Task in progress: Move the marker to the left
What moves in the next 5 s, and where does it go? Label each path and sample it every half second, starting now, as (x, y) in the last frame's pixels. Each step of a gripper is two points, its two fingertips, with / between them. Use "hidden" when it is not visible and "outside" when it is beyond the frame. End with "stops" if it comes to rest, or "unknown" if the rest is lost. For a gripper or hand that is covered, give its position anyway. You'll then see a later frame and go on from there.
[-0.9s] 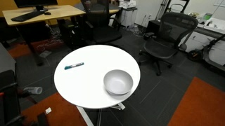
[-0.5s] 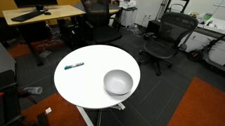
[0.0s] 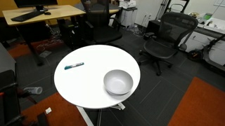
teal dry-erase marker: (74, 66) (74, 66) (74, 66) (74, 66) (74, 66) (74, 66) (74, 66) (74, 66) (74, 66) (74, 65) (75, 60)
gripper: outside (21, 25)/(22, 17) (38, 46)/(39, 38) (49, 58)/(49, 50) (61, 63)/(60, 55) (67, 64)/(66, 57) (71, 66)/(70, 59) (73, 67)/(72, 59) (73, 68)/(72, 61) (73, 68)/(73, 65) (73, 66)/(73, 64)

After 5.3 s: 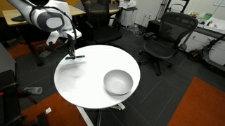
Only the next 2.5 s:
teal dry-erase marker: (75, 57) (82, 47) (90, 45) (94, 47) (94, 49) (94, 51)
gripper: (74, 59)/(74, 57) (81, 47)/(81, 46) (90, 46)/(90, 45) (92, 48)/(93, 47) (93, 50)/(94, 49) (92, 50)/(94, 46)

